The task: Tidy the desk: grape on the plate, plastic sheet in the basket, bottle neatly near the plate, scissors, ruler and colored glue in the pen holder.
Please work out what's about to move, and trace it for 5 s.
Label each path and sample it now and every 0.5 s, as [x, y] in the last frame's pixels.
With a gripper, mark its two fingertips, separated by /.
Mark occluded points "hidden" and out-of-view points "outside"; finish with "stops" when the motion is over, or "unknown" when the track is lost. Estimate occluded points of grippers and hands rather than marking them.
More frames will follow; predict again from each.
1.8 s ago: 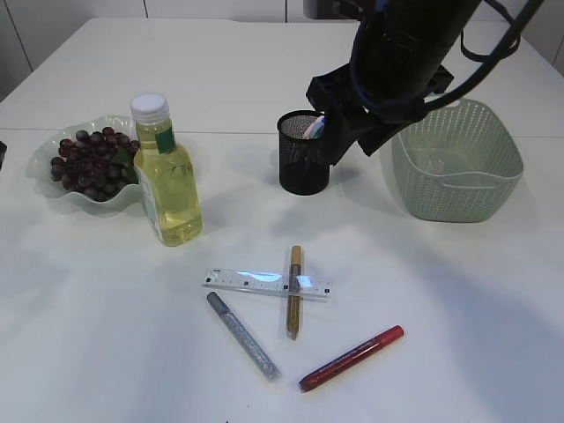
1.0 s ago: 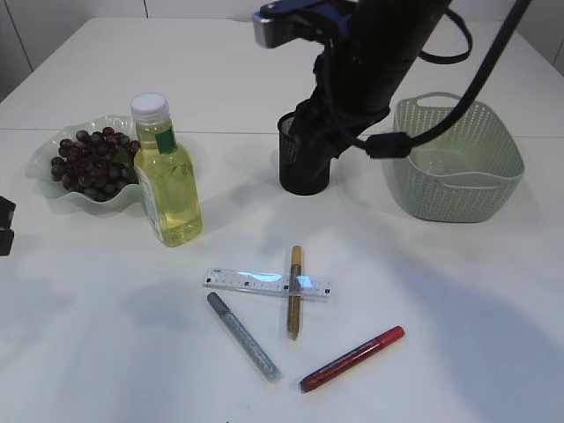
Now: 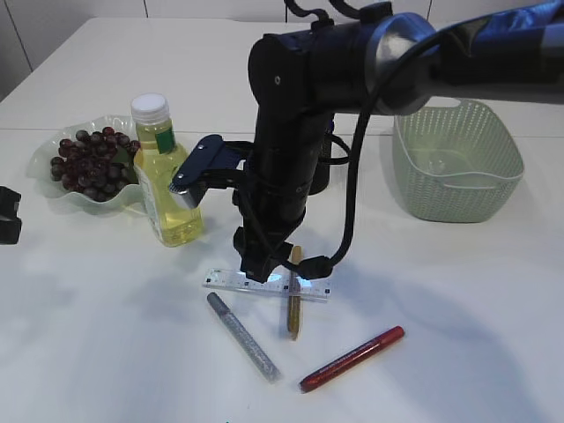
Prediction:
clear plastic ruler: [267, 284] [267, 284] [267, 284] [267, 284] [267, 284] [267, 284] [267, 284] [267, 283] [254, 268] [264, 223] [264, 141]
robot's left gripper: outside/[16, 232] outside/[16, 232] outside/[16, 232] outside/[16, 232] outside/[16, 232] outside/[16, 232] outside/[18, 229] outside/[18, 228] outside/[17, 229] outside/[11, 239] outside/[4, 249]
robot's right gripper: [254, 278]/[263, 250] [261, 290]/[269, 262] [261, 296]/[270, 266] [263, 300]/[271, 271] [262, 302]/[271, 273] [264, 302]/[272, 273] [263, 301]/[272, 272] [266, 298]/[272, 277] [254, 277]/[261, 257] [253, 246]/[265, 232] [253, 149]/[265, 145]

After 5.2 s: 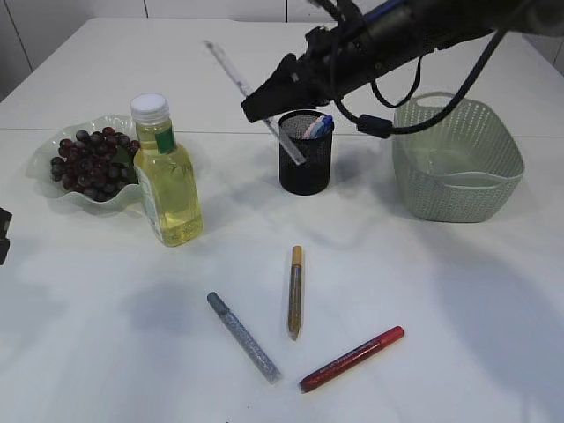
clear plastic ruler: [255, 102] [266, 81] [277, 60] [282, 56] [287, 74] [305, 126] [308, 137] stops
robot's left gripper: outside/[2, 252] outside outside outside outside outside outside outside outside outside outside
robot's right gripper: [249, 112]/[259, 109] [264, 29]/[274, 24] [269, 68]/[280, 60] [275, 68]/[286, 59] [276, 73]/[288, 64] [274, 87]/[292, 76] [287, 60]/[310, 57] [354, 59]/[387, 67] [416, 144]/[457, 142] [354, 323]/[400, 308] [337, 337]/[387, 348]

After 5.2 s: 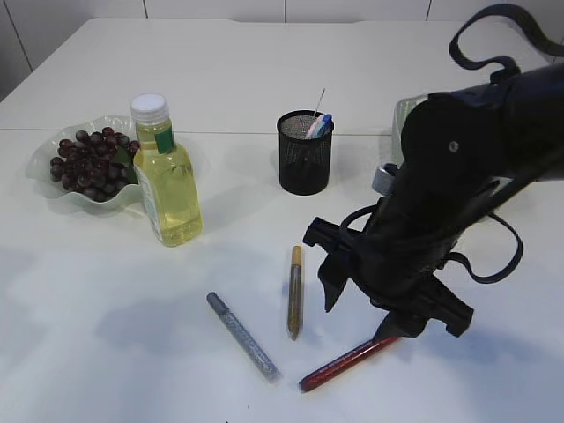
red glitter glue pen: [352, 359] [352, 359] [352, 359] [352, 359] [352, 359] [352, 359] [352, 359] [353, 343] [373, 222] [379, 152] [372, 165]
robot's right gripper: [330, 309]/[375, 336] [355, 320]/[395, 353] [373, 326]/[411, 361] [359, 325]/[394, 359] [352, 336]/[385, 369] [346, 341]/[376, 374] [353, 350]/[367, 365] [354, 347]/[360, 353] [361, 221]/[367, 226] [379, 109]/[384, 114] [386, 164]/[393, 168]

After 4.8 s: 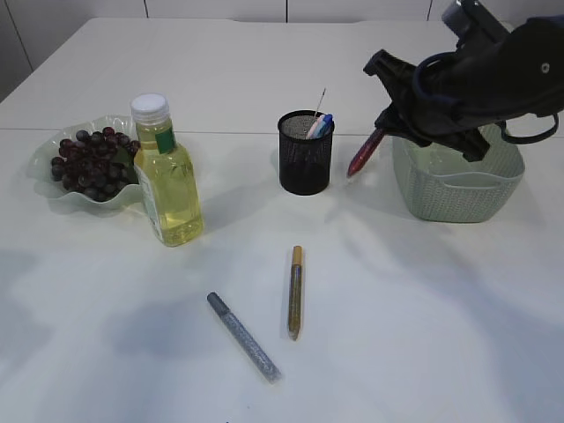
red glitter glue pen: [376, 138] [367, 189] [338, 130] [309, 71] [296, 74] [304, 120] [313, 146] stops
robot's right gripper: [381, 126]/[387, 130] [359, 175]/[366, 176] [323, 67]/[329, 67] [296, 34]/[303, 33] [286, 62]/[292, 61] [278, 76]/[296, 71] [287, 10]/[305, 10] [295, 78]/[315, 79] [291, 214]/[312, 216] [321, 257]/[345, 259] [309, 257]/[333, 257]

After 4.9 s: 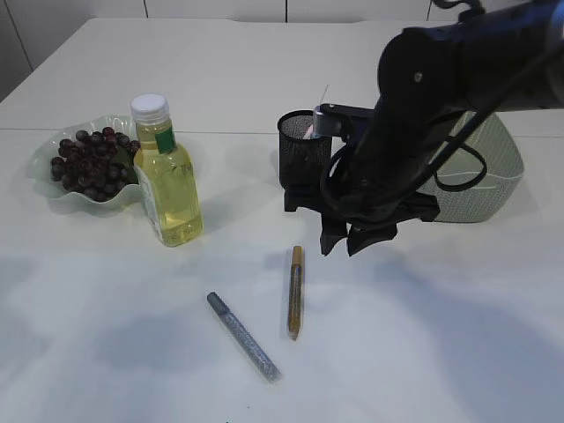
gold glitter glue pen: [295, 292] [295, 292] [295, 292] [295, 292] [295, 292] [297, 292] [300, 274] [304, 228] [301, 147] [297, 64] [306, 49]
robot's right gripper: [320, 250]/[344, 251] [274, 257]/[306, 260] [283, 284]/[314, 288] [279, 279]/[309, 284] [278, 282]/[308, 287] [286, 287]/[305, 289] [281, 293]/[294, 293] [296, 247]/[308, 248] [291, 138]/[299, 144] [293, 55]/[300, 56] [297, 45]/[305, 43]

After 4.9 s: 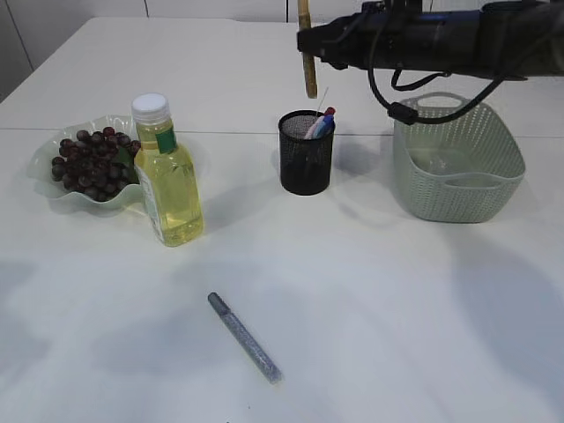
gold glitter glue pen: [307, 45] [302, 68] [298, 88] [298, 125] [299, 143] [299, 143] [299, 143] hidden hidden hidden hidden
robot's left gripper: outside outside outside outside outside outside outside/[0, 279] stops
robot's right gripper: [299, 39]/[306, 37] [294, 68]/[301, 64] [291, 77]/[298, 73] [287, 87]/[300, 79] [308, 56]/[325, 56] [295, 137]/[320, 132] [226, 251]/[255, 237] [227, 319]/[253, 302] [217, 318]/[242, 301] [221, 331]/[246, 314] [222, 333]/[246, 316]

